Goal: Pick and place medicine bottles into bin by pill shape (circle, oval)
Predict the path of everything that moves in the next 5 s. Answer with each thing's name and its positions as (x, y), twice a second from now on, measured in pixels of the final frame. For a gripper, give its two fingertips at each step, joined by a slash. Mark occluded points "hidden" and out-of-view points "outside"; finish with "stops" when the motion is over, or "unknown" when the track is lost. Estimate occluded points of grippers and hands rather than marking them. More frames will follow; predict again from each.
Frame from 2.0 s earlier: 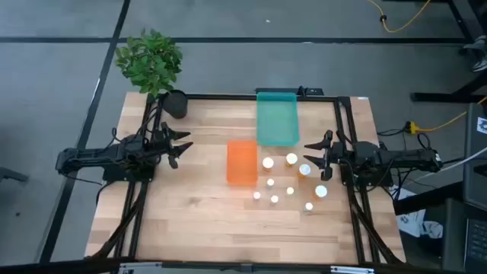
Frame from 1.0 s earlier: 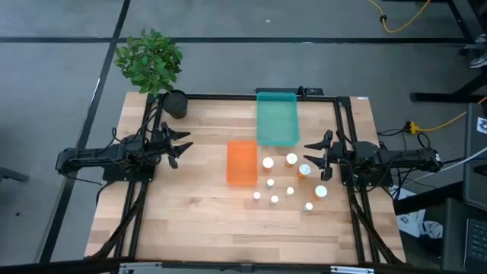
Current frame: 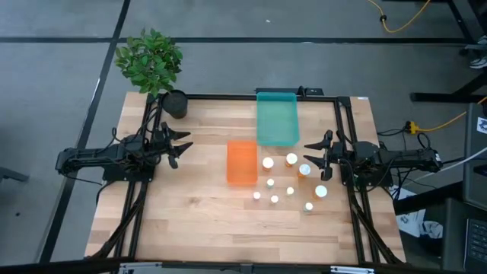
robot's left gripper: (191, 134)/(193, 142) (191, 134)/(193, 142) (190, 133)/(193, 142) (184, 125)/(187, 134) (183, 123)/(186, 132) (183, 123)/(186, 132) (183, 123)/(185, 131) (185, 128)/(186, 138) (193, 139)/(193, 148) (223, 151)/(222, 162) (242, 156)/(241, 168)
robot's right gripper: (304, 155)/(304, 146) (305, 153)/(306, 144) (309, 145)/(311, 135) (307, 143)/(310, 134) (306, 145)/(308, 136) (306, 144)/(308, 136) (306, 143)/(309, 135) (306, 147)/(308, 139) stops

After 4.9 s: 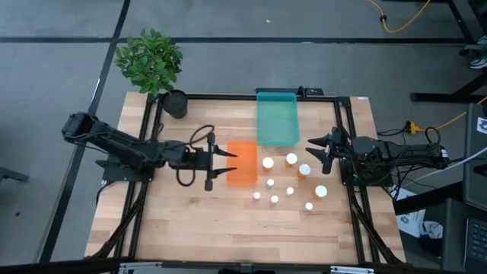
robot's left gripper: (238, 157)/(238, 167) (257, 158)/(257, 175) (261, 166)/(260, 181) (255, 172)/(253, 186) stops
robot's right gripper: (306, 149)/(308, 141) (306, 149)/(308, 141) (306, 149)/(308, 141) (306, 149)/(308, 141) (305, 158)/(306, 150) (305, 155)/(306, 147) (301, 161)/(302, 153) (294, 182)/(293, 174) (289, 198)/(286, 190) (282, 188)/(281, 177) (291, 197)/(290, 184)

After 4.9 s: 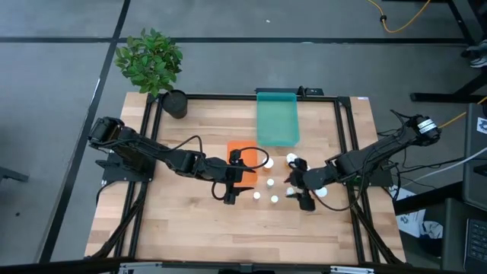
robot's right gripper: (287, 197)/(286, 183) (297, 196)/(297, 183) (291, 199)/(291, 186) (288, 196)/(288, 183) (288, 196)/(289, 185) (288, 194)/(288, 188) (285, 180)/(285, 174) (283, 116)/(285, 111) (279, 108)/(282, 104) (275, 115)/(277, 111) (276, 117)/(278, 113)

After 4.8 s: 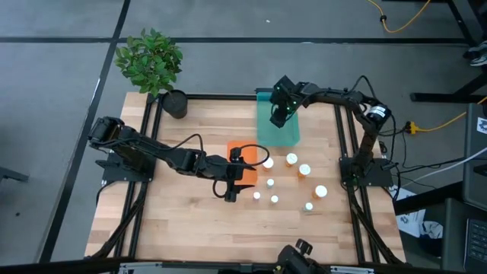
robot's right gripper: (276, 116)/(278, 112) (274, 116)/(279, 109) (272, 110)/(278, 103) (297, 130)/(301, 121) (317, 152)/(322, 142) (317, 179)/(319, 166) (320, 194)/(324, 184) (318, 212)/(319, 201) (317, 214)/(316, 203) (308, 212)/(307, 201) (307, 213)/(306, 202)

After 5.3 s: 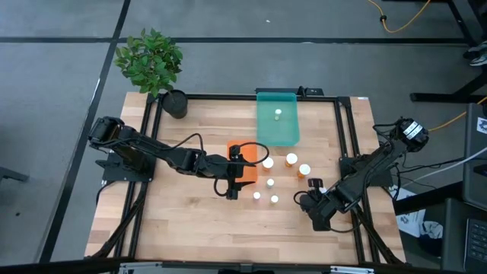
small white-capped pill bottle: hidden hidden hidden hidden (285, 112) hidden hidden hidden hidden (284, 123) (284, 123)
robot's right gripper: (307, 211)/(306, 204) (304, 207)/(303, 201) (293, 170)/(294, 163) (295, 121)/(298, 116) (284, 115)/(286, 111) (282, 124)/(284, 120) (282, 124)/(284, 120) (281, 125)/(285, 118) (287, 120)/(292, 113) (296, 123)/(300, 117) (303, 156)/(305, 149)

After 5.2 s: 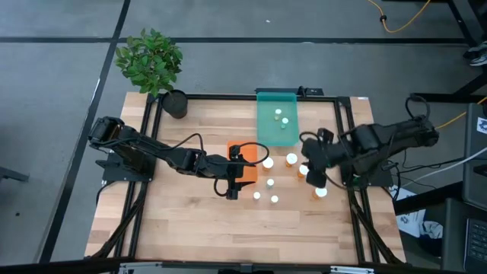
robot's right gripper: (303, 165)/(305, 157) (295, 172)/(296, 163) (285, 185)/(288, 170) (286, 207)/(283, 192) (281, 209)/(277, 195) (278, 204)/(275, 190) (274, 208)/(270, 194) (270, 208)/(266, 194) (271, 205)/(268, 195) stops

